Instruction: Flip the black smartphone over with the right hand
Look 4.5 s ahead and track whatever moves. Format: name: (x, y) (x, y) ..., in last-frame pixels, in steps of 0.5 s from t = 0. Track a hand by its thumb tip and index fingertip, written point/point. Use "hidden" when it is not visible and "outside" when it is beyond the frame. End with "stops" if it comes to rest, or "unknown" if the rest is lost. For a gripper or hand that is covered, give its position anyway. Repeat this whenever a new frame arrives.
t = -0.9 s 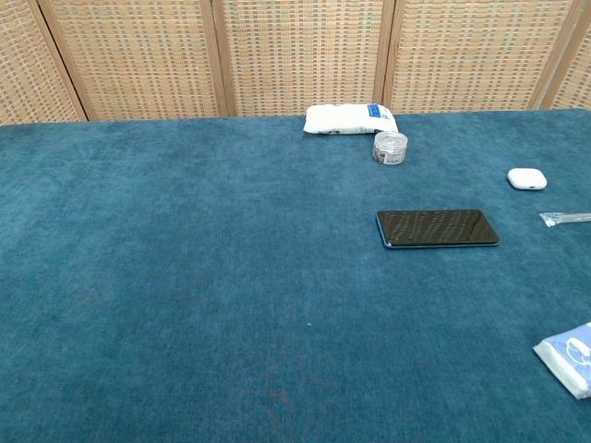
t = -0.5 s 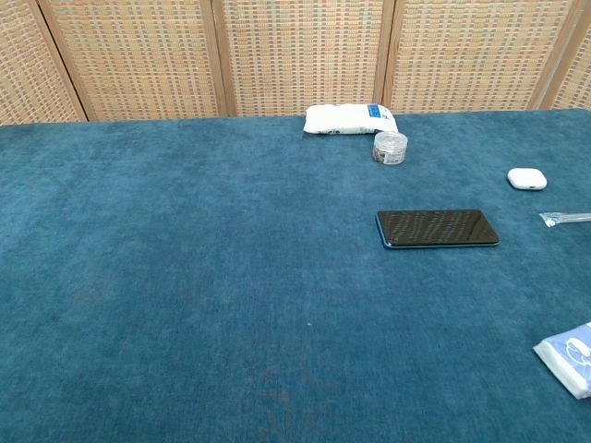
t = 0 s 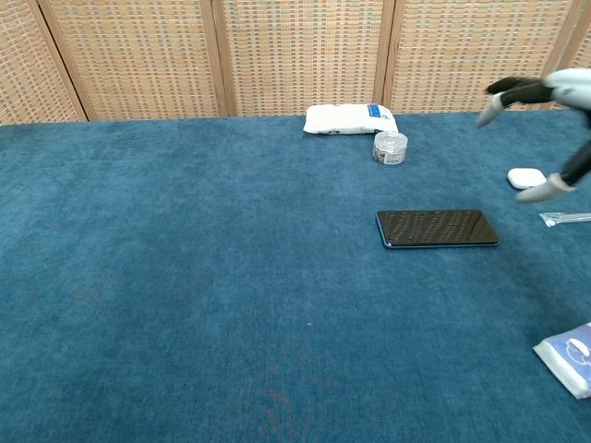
black smartphone with teal back: (437, 228) (437, 228) (437, 228) (437, 229) (434, 231) (411, 216) (428, 213) (465, 206) (520, 222) (557, 255)
five-fingered robot hand: (518, 197)/(479, 124) (416, 238)/(392, 183) (399, 247)/(379, 197) (400, 252)/(383, 211) (397, 254)/(380, 213) (384, 225)/(367, 178) (411, 204)/(398, 159) (470, 187)/(458, 143) (519, 179)/(505, 135) outside

